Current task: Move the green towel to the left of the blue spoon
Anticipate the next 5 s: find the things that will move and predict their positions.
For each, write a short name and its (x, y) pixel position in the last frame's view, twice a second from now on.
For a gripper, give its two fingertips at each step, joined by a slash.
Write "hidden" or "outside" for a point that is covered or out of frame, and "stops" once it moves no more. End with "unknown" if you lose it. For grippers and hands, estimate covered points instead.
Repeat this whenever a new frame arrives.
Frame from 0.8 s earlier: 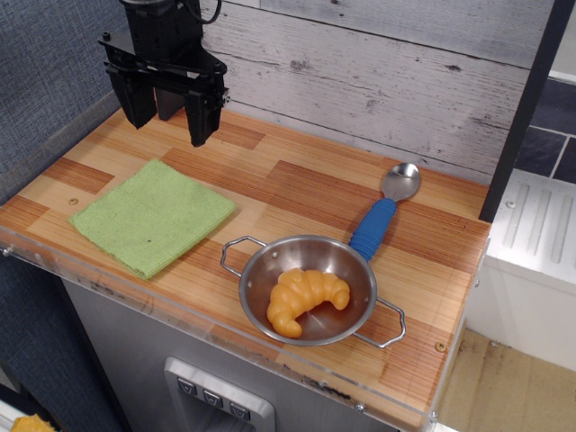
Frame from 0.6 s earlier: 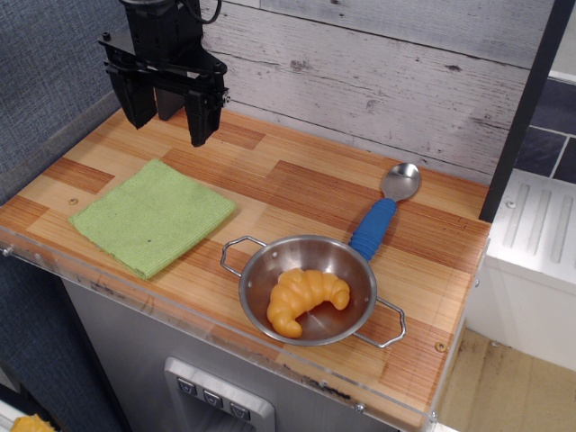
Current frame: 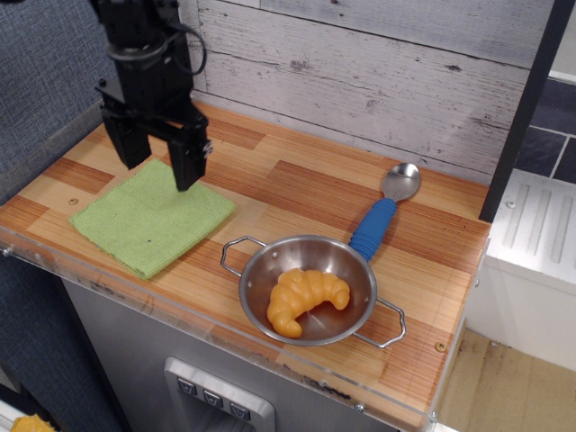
green towel: (152, 217) (155, 214) (167, 197) (180, 181) (193, 165) (219, 158) (246, 152) (256, 149) stops
black robot gripper: (132, 166)/(184, 189) (119, 199)/(169, 220) (134, 188)/(183, 206) (148, 176)/(198, 191) (163, 165)/(212, 176) (196, 142)/(246, 154) (230, 119)/(280, 132) (225, 104)/(280, 118) (195, 95)/(259, 110) (179, 107)/(243, 123) (175, 122)/(236, 139)

